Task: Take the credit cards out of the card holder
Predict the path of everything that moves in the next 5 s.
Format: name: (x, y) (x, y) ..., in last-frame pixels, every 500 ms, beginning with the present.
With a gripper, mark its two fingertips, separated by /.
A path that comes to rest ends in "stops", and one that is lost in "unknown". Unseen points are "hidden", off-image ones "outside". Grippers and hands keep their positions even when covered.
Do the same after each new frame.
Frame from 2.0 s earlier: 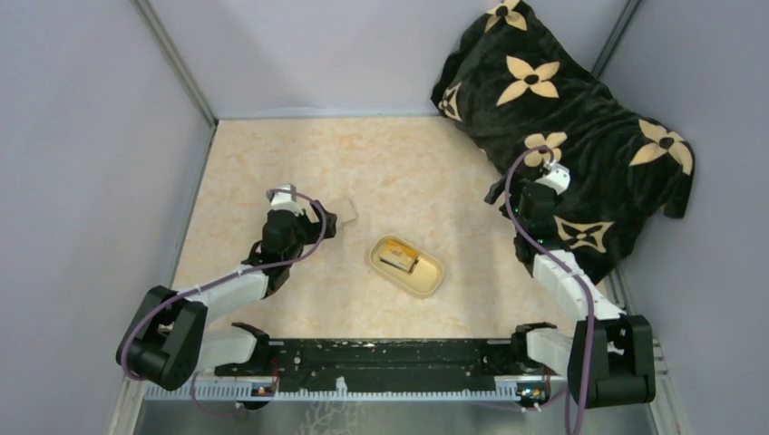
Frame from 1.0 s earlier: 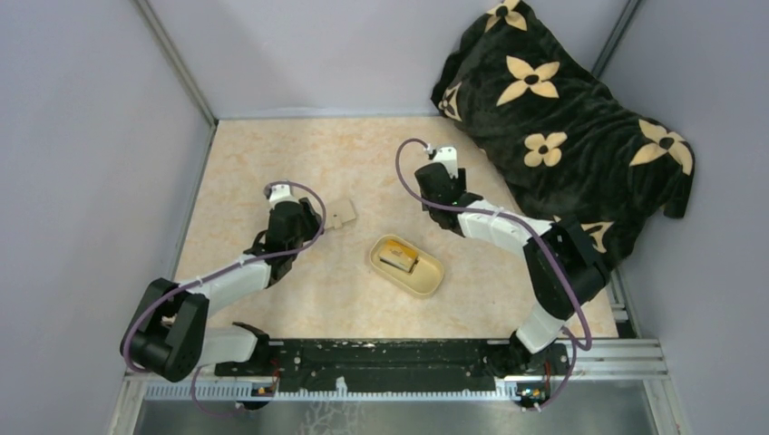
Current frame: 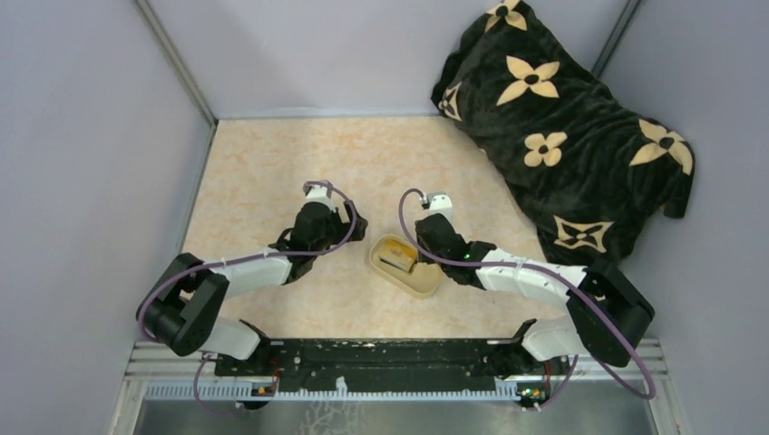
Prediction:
beige oval tray: (406, 266) (406, 266) (407, 263) (417, 250) (416, 232) (411, 219) (411, 219) (413, 219) (412, 218) (404, 215) (399, 213)
stack of yellow cards: (398, 256) (398, 256) (399, 255) (403, 248) (406, 237) (403, 229) (402, 228) (405, 228) (404, 228) (393, 223) (388, 220)
robot's left gripper: (337, 224)/(364, 221) (333, 223)/(361, 220) (331, 225)/(359, 221) (330, 225)/(359, 222) (330, 224)/(359, 221) (330, 225)/(358, 222) (364, 214)/(389, 223) (366, 221)/(392, 233) (356, 207)/(384, 218) (349, 198)/(377, 207) (347, 183)/(378, 188)
robot's right gripper: (421, 245)/(429, 244) (419, 250)/(419, 250) (422, 255)/(422, 255) (420, 235)/(420, 235) (415, 217)/(415, 217) (415, 195)/(415, 195) (422, 193)/(422, 193) (441, 188)/(441, 188) (441, 191)/(441, 191) (436, 212)/(436, 212) (417, 237)/(417, 237)

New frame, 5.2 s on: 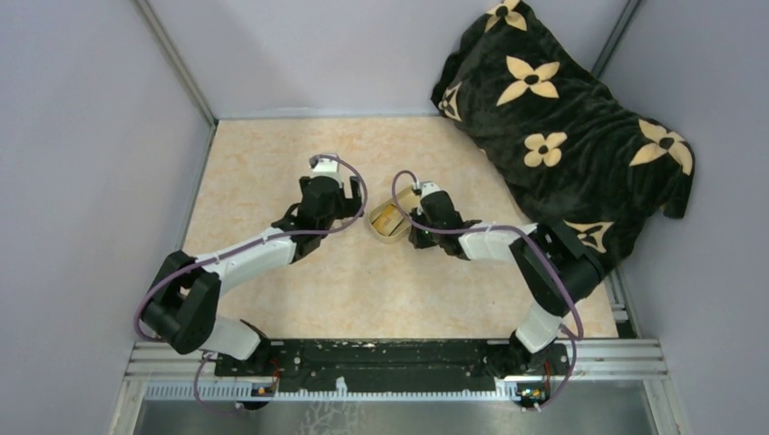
beige oval tray: (398, 213) (389, 201) (384, 186) (384, 186) (384, 186) (389, 185) stops
stack of yellow cards: (387, 220) (378, 207) (375, 192) (375, 192) (375, 192) (380, 191) stops
beige card holder with blue sleeves: (335, 214) (335, 214) (335, 214) (335, 214) (335, 214) (356, 221) (363, 224) (370, 227) (379, 232) (388, 237) (388, 237)
robot's left gripper: (326, 195)/(357, 194) (305, 211)/(336, 205) (301, 206)/(330, 199) (302, 191)/(330, 185) (313, 208)/(339, 201) (338, 232)/(365, 228) (329, 232)/(356, 229) (328, 208)/(354, 209) (352, 220)/(374, 227) (373, 232)/(393, 241) (353, 216)/(376, 217)
robot's right gripper: (410, 238)/(410, 238) (393, 219)/(393, 219) (391, 209)/(391, 209) (399, 226)/(399, 226) (398, 225)/(398, 225) (398, 223)/(398, 223) (401, 219)/(401, 219) (405, 224)/(405, 224) (406, 224)/(406, 224) (412, 219)/(412, 219) (402, 218)/(424, 208)

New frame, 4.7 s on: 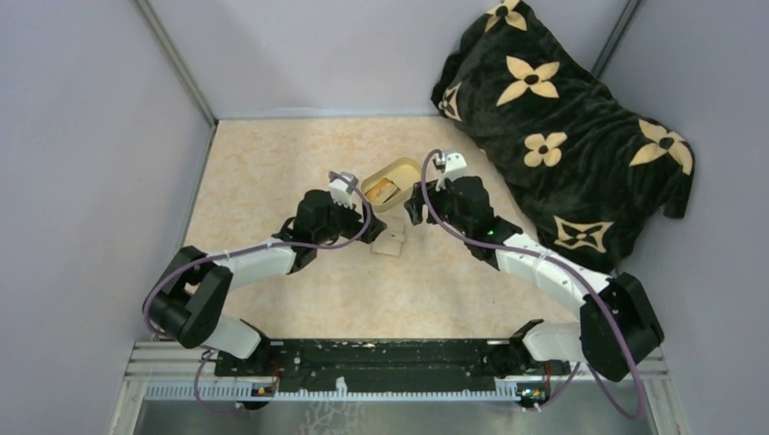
robot's left gripper: (361, 216)/(384, 224) (358, 225)/(377, 223) (364, 233)/(364, 233) (385, 236)/(385, 236) stops
robot's right gripper: (407, 203)/(430, 196) (399, 226)/(419, 214) (399, 224)/(399, 224) (397, 226)/(398, 225) (392, 235)/(398, 231) (393, 237)/(403, 230) (388, 238)/(398, 228) (390, 235)/(393, 233) (392, 233)/(392, 233) (403, 234)/(403, 234) (413, 241)/(421, 238)

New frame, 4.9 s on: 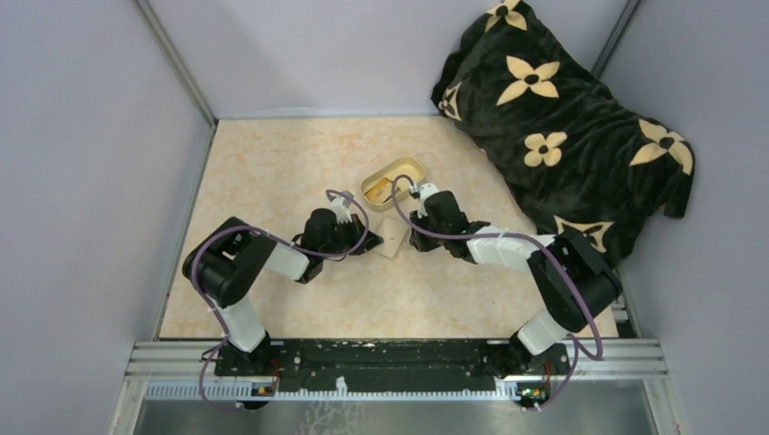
robot's left gripper: (380, 238)/(380, 238) (380, 238)/(380, 238) (381, 239)/(381, 239) (380, 239)/(380, 239) (370, 220)/(370, 220) (367, 232)/(367, 232) (370, 234)/(370, 234) (372, 236)/(372, 236) (374, 236)/(374, 236) (374, 237)/(374, 237) (379, 240)/(379, 240)
robot's right gripper: (412, 240)/(414, 239) (416, 230)/(419, 229) (389, 235)/(389, 235) (409, 252)/(409, 252) (404, 251)/(404, 251) (400, 248)/(400, 248) (401, 243)/(401, 243) (398, 243)/(398, 243) (400, 244)/(400, 244) (401, 245)/(401, 245) (393, 244)/(393, 244)

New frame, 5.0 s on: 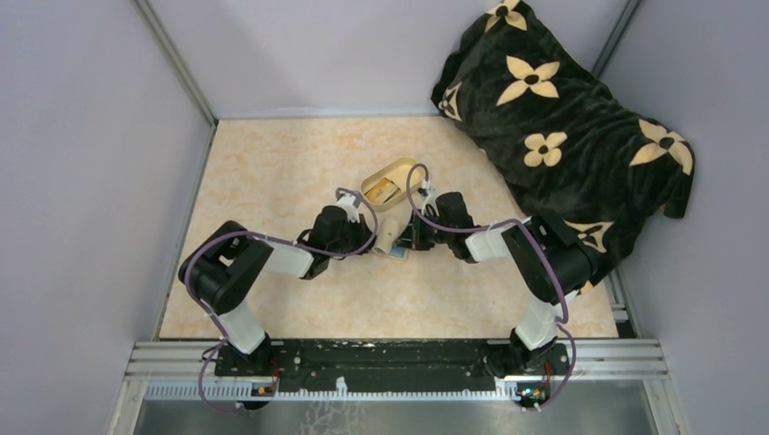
robot's left gripper: (380, 240)/(380, 240) (388, 245)/(388, 245) (386, 257)/(386, 257) (366, 273)/(366, 273) (372, 254)/(384, 255) (370, 249)/(377, 249) (375, 245)/(380, 245) (376, 244)/(381, 244) (378, 243)/(383, 243) (377, 244)/(382, 244) (371, 239)/(379, 240)
robot's right gripper: (393, 244)/(393, 244) (386, 229)/(386, 229) (385, 234)/(385, 234) (383, 241)/(383, 241) (384, 238)/(384, 238) (401, 225)/(401, 225) (415, 230)/(415, 230) (425, 233)/(425, 233) (414, 237)/(414, 237) (405, 240)/(405, 240) (404, 239)/(404, 239)

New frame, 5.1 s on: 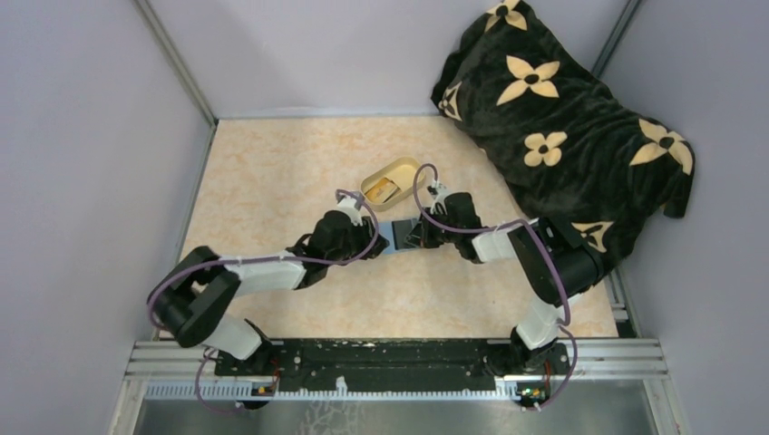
dark grey credit card: (404, 234) (406, 234) (406, 234) (406, 234) (408, 234) (410, 234) (410, 233) (408, 232) (406, 232) (402, 235) (389, 243)
robot's left gripper: (380, 240)/(387, 241) (383, 232)/(389, 232) (390, 236)/(395, 236) (392, 236)/(397, 236) (398, 235)/(402, 235) (399, 236)/(402, 235) (399, 238)/(401, 237) (400, 239)/(403, 239) (401, 241)/(401, 241) (395, 245)/(395, 245) (385, 254)/(385, 254)
robot's right gripper: (405, 239)/(405, 239) (415, 231)/(415, 231) (412, 232)/(412, 232) (412, 232)/(412, 232) (411, 232)/(411, 232) (412, 232)/(412, 232) (425, 235)/(425, 235) (422, 234)/(422, 234) stops

